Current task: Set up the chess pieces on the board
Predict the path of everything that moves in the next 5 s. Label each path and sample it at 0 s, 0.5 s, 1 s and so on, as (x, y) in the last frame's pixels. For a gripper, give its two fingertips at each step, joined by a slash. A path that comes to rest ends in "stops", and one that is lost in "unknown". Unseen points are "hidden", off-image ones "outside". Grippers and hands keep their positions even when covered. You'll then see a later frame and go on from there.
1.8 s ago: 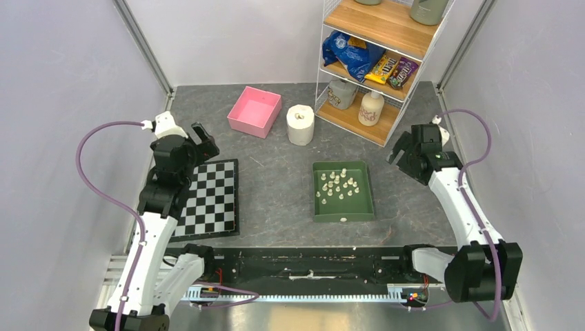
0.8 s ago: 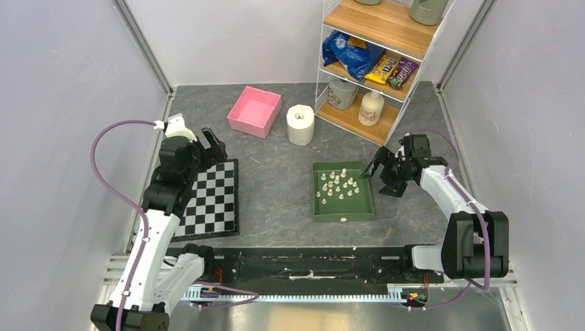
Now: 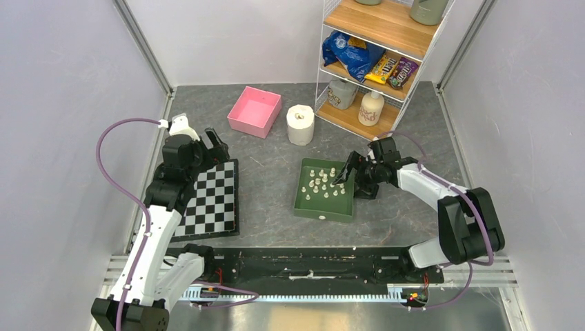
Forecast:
green tray: (325, 189) (322, 188) (315, 187) (303, 188) (295, 189) stops
white chess pawn: (326, 195) (323, 194) (316, 193) (304, 193) (296, 194) stops
white chess pawn: (335, 193) (332, 191) (325, 190) (312, 190) (304, 190) (303, 190) (303, 190) (303, 190) hidden hidden hidden
white chess pawn: (324, 187) (320, 185) (313, 185) (301, 185) (292, 187) (291, 187) (291, 187) (291, 187) hidden hidden hidden
robot's left gripper: (201, 154)/(226, 145) (202, 154)/(226, 145) (202, 154)/(226, 146) (205, 158)/(229, 150) (226, 161)/(249, 158) (257, 167)/(279, 171) (272, 171)/(293, 178) (271, 158)/(295, 165) (272, 163)/(294, 170) (286, 186)/(301, 190) (290, 193)/(299, 195)
robot's right gripper: (334, 182)/(352, 195) (330, 171)/(349, 180) (322, 172)/(341, 181) (309, 170)/(328, 179) (301, 169)/(319, 178) (330, 154)/(352, 164) (347, 173)/(370, 183) (352, 170)/(375, 183) (354, 163)/(378, 174) stops

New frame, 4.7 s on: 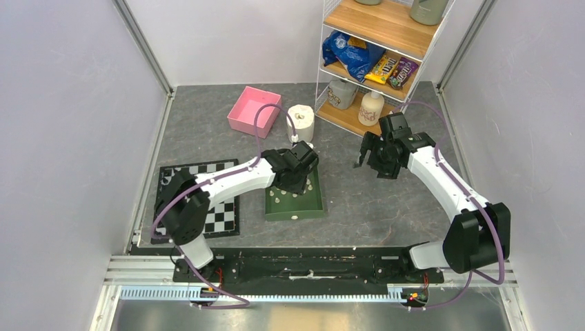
robot's left gripper: (290, 189)/(300, 191) (293, 191)/(301, 193) (295, 189)/(302, 191) (295, 188)/(301, 190) (293, 189)/(299, 190) (293, 189)/(298, 190) (293, 190)/(297, 191) (294, 191)/(297, 192) (295, 192)/(297, 192) (295, 191)/(296, 191) (283, 169)/(283, 169)

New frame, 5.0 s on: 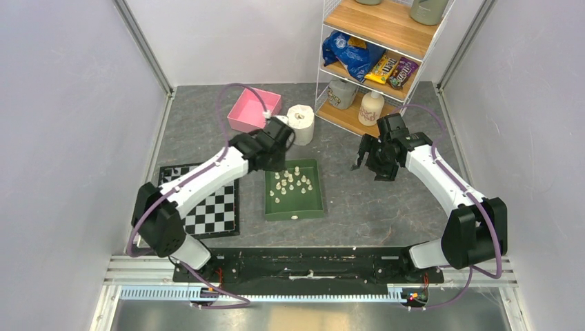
robot's left gripper: (278, 166)/(279, 166) (230, 161)/(231, 161) (221, 167)/(222, 167) (220, 167)/(221, 167) (219, 164)/(219, 164) (216, 164)/(221, 163) (211, 151)/(224, 148) (271, 168)/(282, 171) (299, 189)/(308, 192) stops

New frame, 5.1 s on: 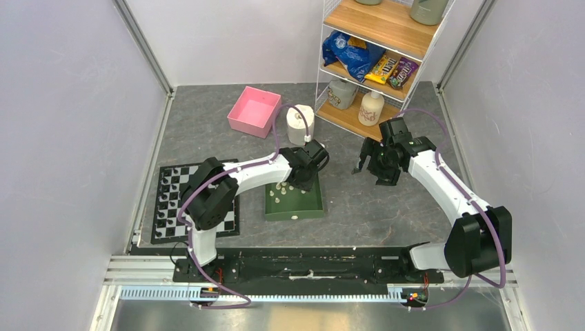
white chess pawn: (303, 190) (303, 190) (302, 190) (302, 190) hidden hidden hidden (220, 175) stops
robot's left gripper: (302, 187)/(307, 189) (302, 186)/(306, 188) (303, 188)/(304, 188) (302, 179)/(302, 179) (244, 157)/(244, 157) (220, 174)/(220, 174) (220, 175)/(220, 175) (221, 172)/(221, 172) (221, 172)/(221, 172) (220, 172)/(220, 172) (216, 174)/(222, 172)

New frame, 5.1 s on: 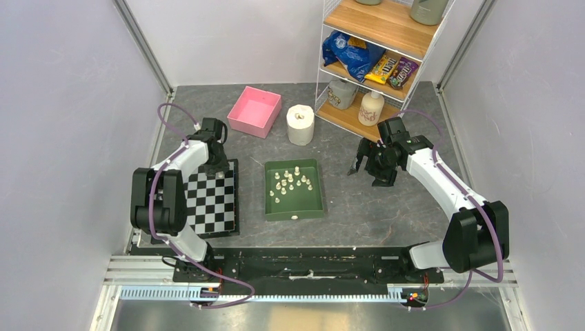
white chess pawn: (291, 187) (291, 187) (291, 187) (291, 187) (291, 187) (291, 187) (291, 187) hidden hidden hidden (220, 185)
robot's left gripper: (215, 174)/(223, 172) (215, 154)/(233, 148) (275, 167)/(290, 169) (290, 181)/(297, 183) (289, 183)/(295, 185) (290, 185)/(293, 186) (292, 185)/(292, 185) (283, 168)/(283, 168) (227, 177)/(227, 177) (222, 184)/(222, 184) (220, 182)/(220, 182)

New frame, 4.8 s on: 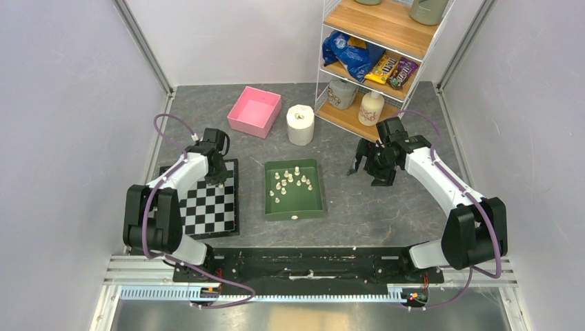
robot's left gripper: (220, 183)/(220, 183) (220, 181)/(220, 181) (220, 181)/(220, 181) (219, 181)/(219, 181) (219, 180)/(219, 180) (218, 181)/(220, 180) (213, 181)/(223, 177) (221, 167)/(235, 162) (286, 176)/(297, 178) (301, 185)/(309, 186) (295, 179)/(303, 181)

